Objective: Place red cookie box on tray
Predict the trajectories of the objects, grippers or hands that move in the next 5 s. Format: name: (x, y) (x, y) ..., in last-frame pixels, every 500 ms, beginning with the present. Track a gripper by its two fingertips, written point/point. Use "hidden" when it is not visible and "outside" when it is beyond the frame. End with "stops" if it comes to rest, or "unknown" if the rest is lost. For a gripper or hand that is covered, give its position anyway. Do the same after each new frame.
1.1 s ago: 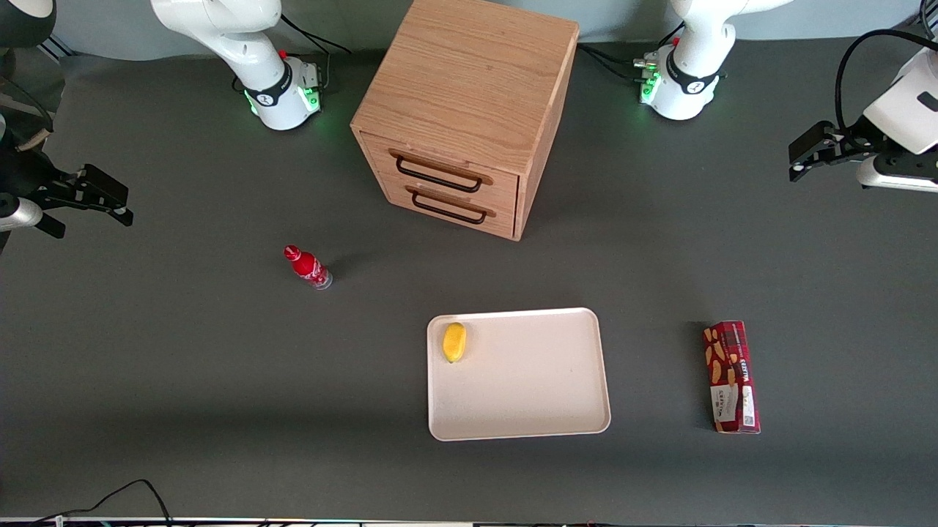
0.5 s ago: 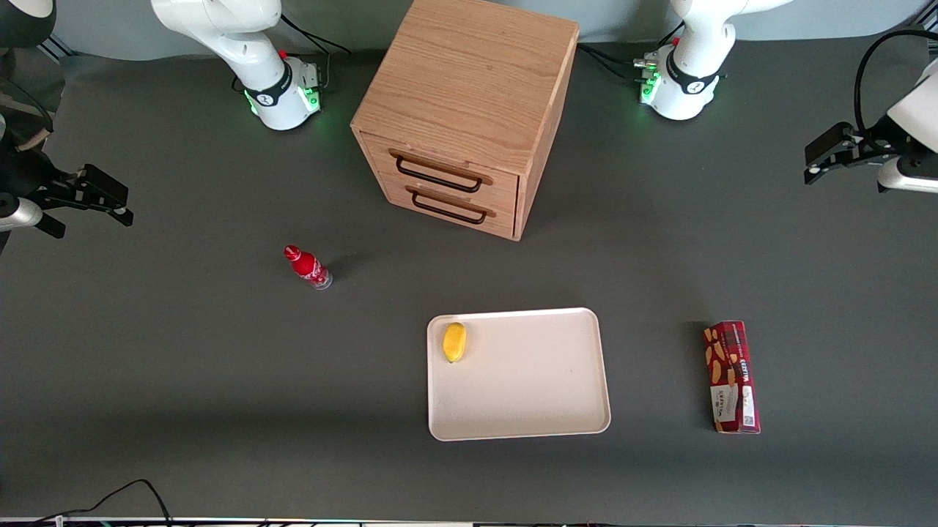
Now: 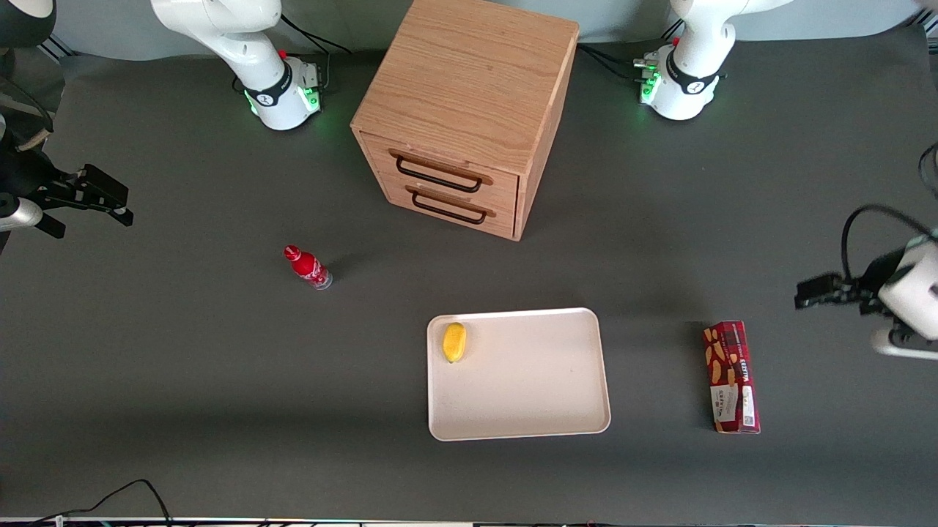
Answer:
red cookie box: (731, 376) (731, 376) (731, 376) (735, 377) (732, 361) (701, 311) (618, 329) (584, 351) (581, 358) stops
gripper: (797, 307)/(856, 312) (749, 390)/(799, 391) (720, 406)/(765, 408) (732, 406)/(750, 408) (761, 398)/(773, 399) (722, 346)/(736, 345) (615, 370)/(627, 370) (581, 384)/(591, 384) (578, 386)/(588, 387) (572, 388)/(603, 390) (618, 361)/(671, 361)

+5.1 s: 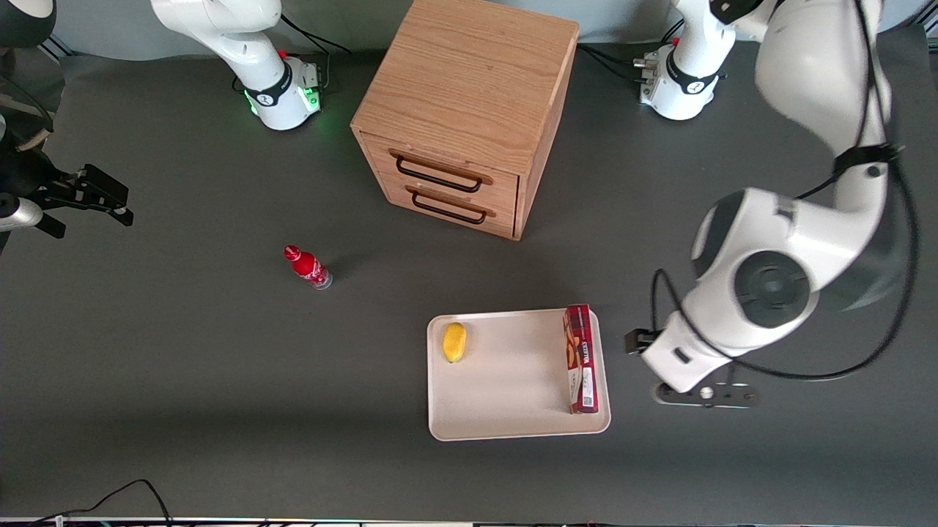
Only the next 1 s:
gripper: (639, 352)/(694, 353) (741, 312)/(802, 319) (810, 246)/(880, 257)

